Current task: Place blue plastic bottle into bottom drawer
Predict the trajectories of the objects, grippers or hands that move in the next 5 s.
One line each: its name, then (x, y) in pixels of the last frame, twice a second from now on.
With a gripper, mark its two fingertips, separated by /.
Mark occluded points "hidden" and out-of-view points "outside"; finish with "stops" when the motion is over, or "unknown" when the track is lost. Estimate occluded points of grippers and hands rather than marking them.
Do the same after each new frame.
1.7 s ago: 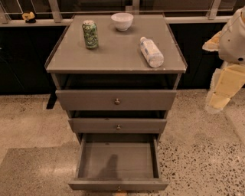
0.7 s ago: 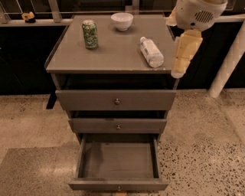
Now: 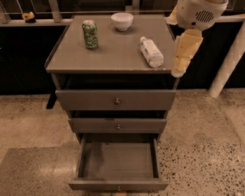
robot gripper with yellow fingers: (177, 75)/(167, 22) (167, 66)/(163, 23) (157, 62)/(158, 26) (154, 61)/(157, 26) (154, 59)/(153, 24) (153, 57)/(150, 23) (149, 56)/(148, 24) (144, 55)/(147, 25) (142, 56)/(147, 26) (142, 58)/(148, 29) (142, 61)/(148, 33)

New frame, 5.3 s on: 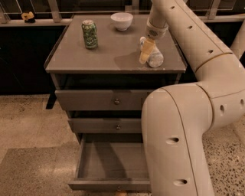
clear plastic bottle with blue label: (152, 52) (150, 52) (149, 52) (148, 52) (148, 51) (148, 51) (153, 50) (158, 49) (160, 49) (161, 58) (163, 70)
robot gripper with yellow fingers: (142, 62)/(148, 35) (143, 63)/(149, 38) (144, 64)/(150, 40) (145, 64)/(151, 42) (147, 59)/(151, 46) (148, 60)/(151, 46) (152, 59)/(156, 45) (158, 60)/(162, 44) (160, 60)/(164, 43) (160, 69)/(165, 51) (160, 82)/(168, 63)

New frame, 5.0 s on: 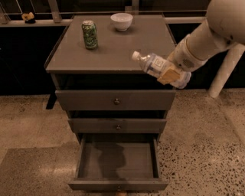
clear plastic bottle with blue label: (163, 70) (163, 83) (165, 91) (173, 108) (191, 134) (187, 136) (177, 137) (167, 140) (167, 143) (169, 176) (173, 194)
robot gripper with yellow fingers: (160, 82)/(168, 63) (161, 95)/(167, 75) (162, 103)/(170, 82) (170, 119)/(178, 99) (187, 144)/(196, 126) (183, 146)/(191, 127) (174, 147)/(182, 129) (164, 149)/(172, 132) (164, 151)/(171, 134) (167, 185)/(174, 169) (171, 194)/(178, 194)

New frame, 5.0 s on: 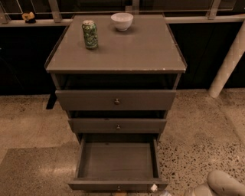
clear plastic bottle with blue label: (173, 194) (166, 194) (162, 194) (152, 192) (148, 182) (146, 175) (142, 157) stops
robot gripper with yellow fingers: (171, 194)/(178, 194) (164, 194)/(171, 194) (159, 194)/(167, 194) (150, 194)/(156, 184) (145, 191)/(151, 175) (143, 184)/(149, 168) (139, 165)/(144, 150) (139, 165)/(144, 150) (139, 167)/(145, 153) (139, 164)/(146, 152) (138, 163)/(146, 152)

